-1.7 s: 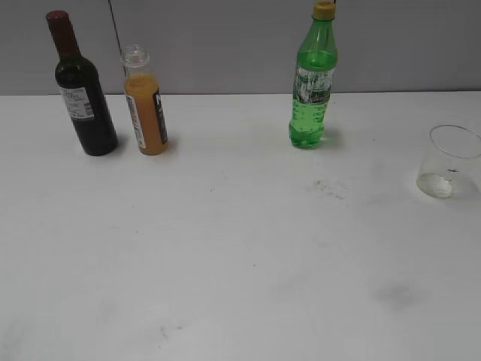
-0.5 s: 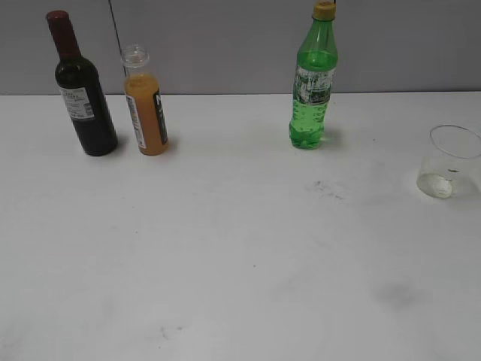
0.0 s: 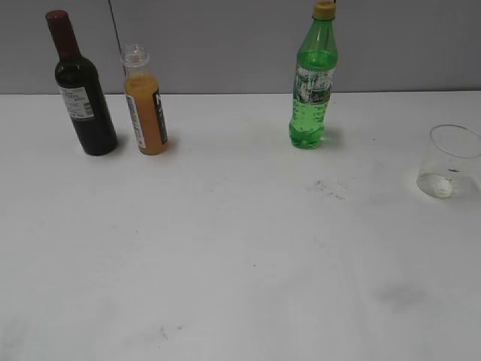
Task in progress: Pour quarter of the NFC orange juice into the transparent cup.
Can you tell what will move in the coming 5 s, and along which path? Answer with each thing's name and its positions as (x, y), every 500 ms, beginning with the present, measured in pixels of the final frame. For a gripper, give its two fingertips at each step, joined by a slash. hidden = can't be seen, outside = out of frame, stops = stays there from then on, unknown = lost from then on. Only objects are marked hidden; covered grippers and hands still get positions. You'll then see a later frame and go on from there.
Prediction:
transparent cup: (447, 162) (447, 162) (447, 162) (447, 162) (447, 162) (447, 162) (447, 162) (447, 161) (448, 159) (445, 156) (423, 152)
robot's right gripper: outside outside (479, 88)/outside (479, 173)/outside (445, 206)/outside (437, 180)/outside (426, 179)/(475, 185) (423, 169)/(469, 179) (420, 161)/(462, 170) (419, 168)/(456, 176) (385, 164)/(418, 163)

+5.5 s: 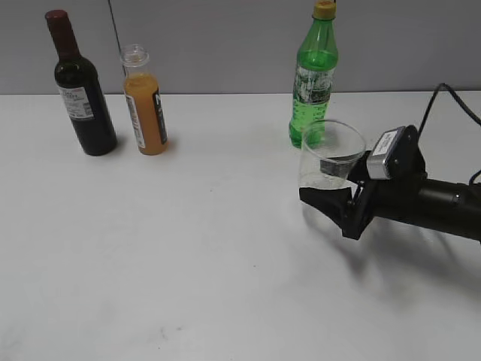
transparent cup: (330, 159) (256, 173) (210, 189) (208, 209) (208, 206) (217, 207) (218, 203) stops
robot's right gripper: (301, 193)/(316, 167) (222, 199)/(229, 165) (197, 236)/(201, 204) (203, 250)/(202, 219) (211, 247)/(207, 214) (215, 247)/(213, 215) (221, 240)/(223, 209) (243, 243)/(249, 212) (299, 207)/(314, 176) (432, 108)/(472, 78) outside

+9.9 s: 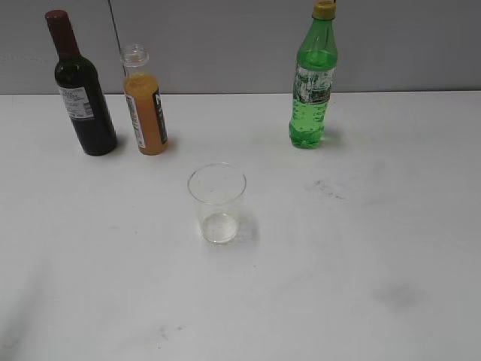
NFC orange juice bottle: (144, 103) (144, 103) (144, 103) (144, 103) (144, 103) (144, 103) (143, 103) (137, 104) (125, 112) (138, 127) (144, 134)
robot's left gripper: outside outside (61, 93)/(107, 104) (108, 111)/(148, 122) (122, 104)/(159, 113) (130, 105)/(164, 113) (139, 107)/(167, 113) (139, 111)/(163, 117) (122, 113)/(149, 126) (127, 116)/(150, 142) (131, 116)/(146, 147)

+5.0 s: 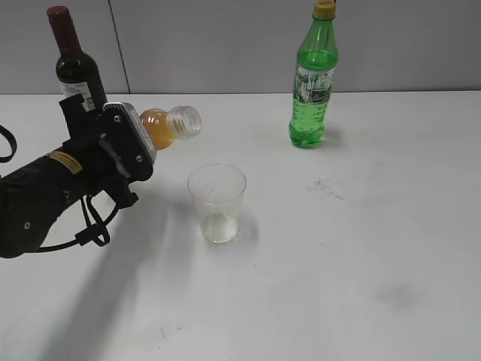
NFC orange juice bottle: (144, 133) (149, 134) (150, 134) (152, 134) (151, 130) (141, 114) (142, 93) (153, 90) (153, 104) (151, 108) (150, 108)
robot's left gripper: (130, 116)/(146, 147) (134, 107)/(145, 139) (145, 109)/(150, 141) (139, 106)/(145, 139) (136, 105)/(143, 137) (131, 109)/(158, 133) (132, 93)/(162, 105) (154, 91)/(181, 100) (150, 112)/(176, 119) (145, 109)/(181, 118) (115, 112)/(156, 123)

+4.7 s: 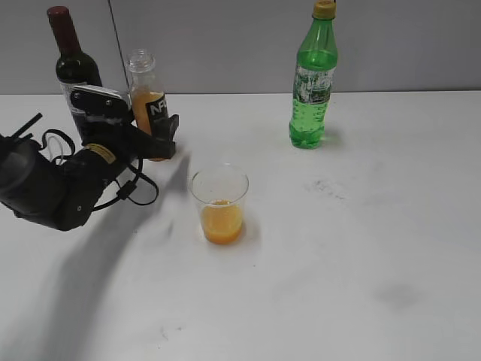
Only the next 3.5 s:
robot's left gripper: (138, 111)/(176, 121) (96, 106)/(140, 117) (9, 96)/(59, 101) outside outside stops

